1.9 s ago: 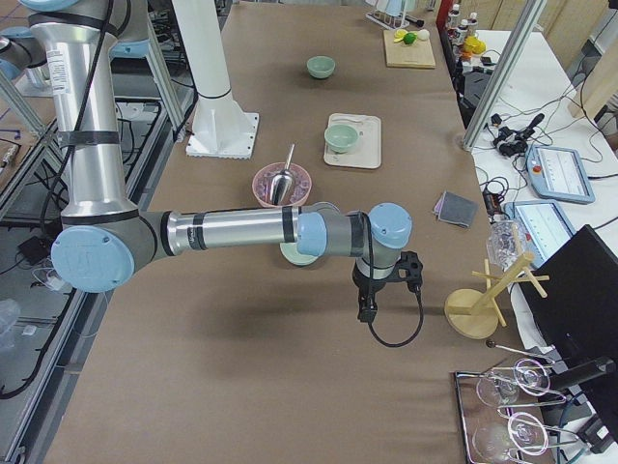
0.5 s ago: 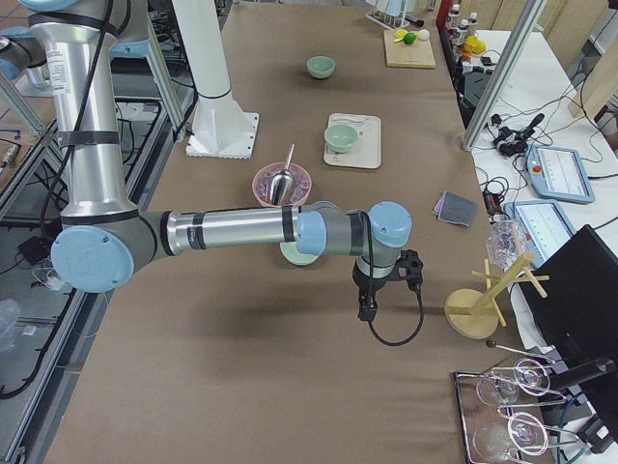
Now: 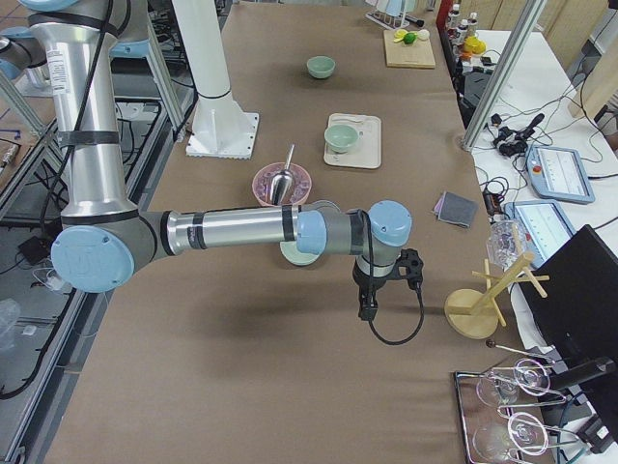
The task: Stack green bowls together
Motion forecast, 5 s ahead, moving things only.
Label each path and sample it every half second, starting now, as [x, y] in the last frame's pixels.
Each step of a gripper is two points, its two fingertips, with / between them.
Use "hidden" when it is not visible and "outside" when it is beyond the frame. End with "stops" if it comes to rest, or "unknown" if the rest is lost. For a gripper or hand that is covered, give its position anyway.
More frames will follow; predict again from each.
robot's left gripper: outside/[357, 0] outside/[357, 0] outside/[357, 0] outside outside outside outside/[358, 1] outside/[360, 7] [361, 12]/[359, 20] [355, 27]/[355, 33] [340, 44]/[339, 48]
robot's right gripper: [360, 282]/[363, 315] [360, 282]/[363, 315] [360, 282]/[363, 314] [360, 282]/[363, 315] [360, 282]/[363, 315] [360, 281]/[363, 314] [359, 274]/[362, 307] [363, 265]/[367, 298] [365, 257]/[370, 289] [365, 254]/[370, 285] [362, 259]/[369, 290]

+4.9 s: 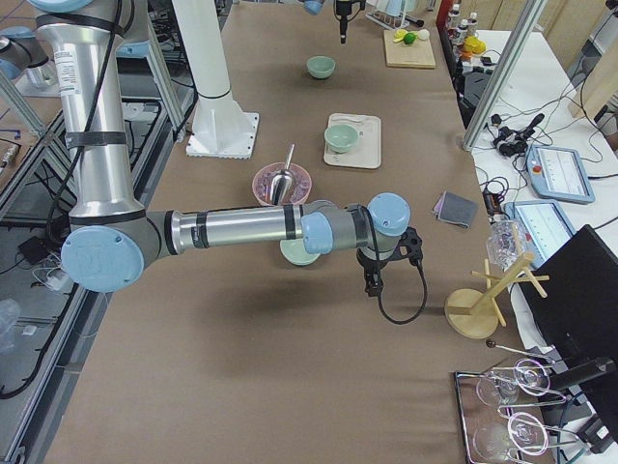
green bowl: [321, 67] [321, 67] [321, 67] [321, 67] [321, 67] [322, 66] [322, 63] [324, 62] [333, 67] [342, 73] [348, 79]
robot's left gripper: [342, 43]/[341, 47] [327, 51]/[324, 55] [325, 58]/[324, 60] [326, 59]/[325, 61] [327, 61]/[326, 63] [326, 63]/[325, 64] [320, 62]/[320, 62] [324, 59]/[324, 59] [336, 63]/[336, 63] [343, 69]/[343, 69] [344, 73]/[344, 73]
robot's right gripper: [363, 259]/[369, 289] [360, 259]/[367, 290] [360, 259]/[366, 290] [360, 259]/[366, 290] [360, 259]/[366, 290] [360, 259]/[366, 290] [360, 259]/[366, 289] [353, 251]/[360, 281] [331, 239]/[338, 267] [310, 243]/[316, 269] [306, 252]/[310, 272]

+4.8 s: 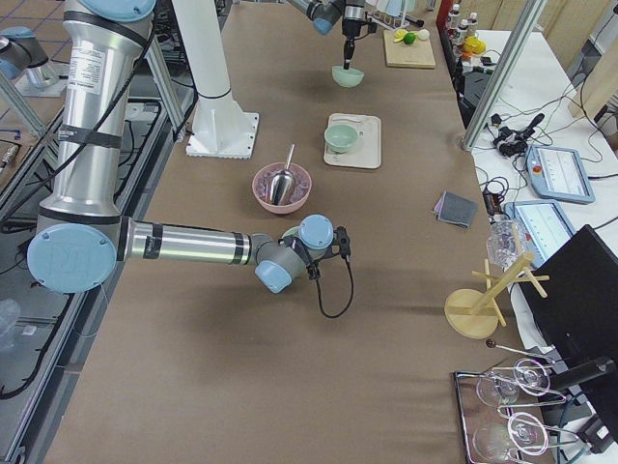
green bowl: [348, 76] [348, 82] [348, 88] [347, 97] [344, 115] [342, 121] [340, 127] [339, 130] stops
green bowl: [301, 245] [303, 240] [306, 235] [311, 230] [326, 222] [335, 209] [345, 196] [350, 184] [354, 173] [357, 162] [351, 142]
robot's left gripper: [344, 72]/[344, 73] [344, 73]/[344, 73] [346, 74]/[346, 74] [343, 92]/[343, 92] [341, 112]/[341, 112] [337, 121]/[337, 121] [336, 122]/[336, 123] [340, 123]/[340, 123] [339, 120]/[341, 123] [345, 102]/[349, 104] [351, 83]/[356, 84]
robot's right gripper: [307, 248]/[312, 273] [305, 260]/[306, 268] [305, 260]/[305, 262] [316, 254]/[316, 255] [331, 246]/[331, 247] [345, 227]/[346, 228] [352, 215]/[352, 217] [352, 215]/[352, 216] [352, 214]/[353, 215] [359, 197]/[360, 199] [358, 153]/[358, 155]

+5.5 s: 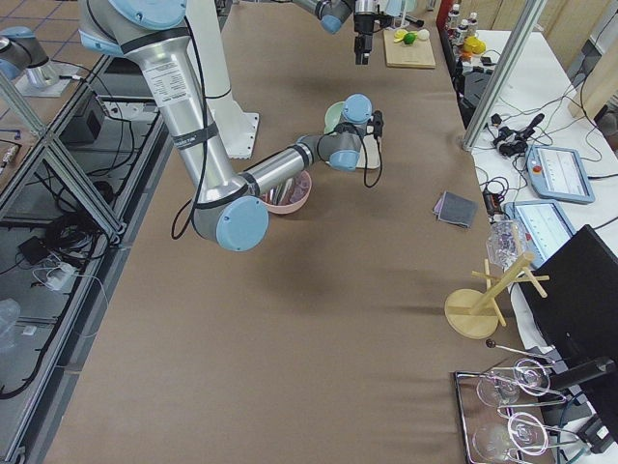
robot's left gripper: [357, 69]/[363, 69] [358, 64]/[364, 63] [358, 64]/[364, 64] [358, 64]/[364, 64] [358, 64]/[364, 64] [369, 49]/[376, 48] [379, 24]/[382, 27] [370, 15]/[371, 22] [366, 10]/[367, 18] stops
robot's right gripper: [345, 139]/[345, 140] [342, 133]/[342, 134] [341, 136]/[341, 137] [340, 137]/[340, 139] [344, 128]/[344, 146] [362, 123]/[361, 147] [379, 157]/[383, 180] [385, 206]/[391, 230] [386, 259]/[391, 286] [387, 281]/[392, 310] [384, 287]/[391, 319]

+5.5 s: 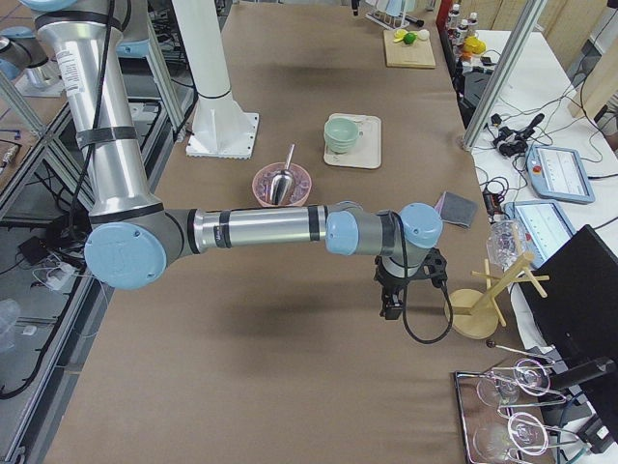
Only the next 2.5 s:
robot's left gripper: [355, 10]/[354, 19] [352, 8]/[351, 15] outside/[351, 4] stops
robot's right gripper: [377, 282]/[384, 314] [362, 287]/[367, 320] stops

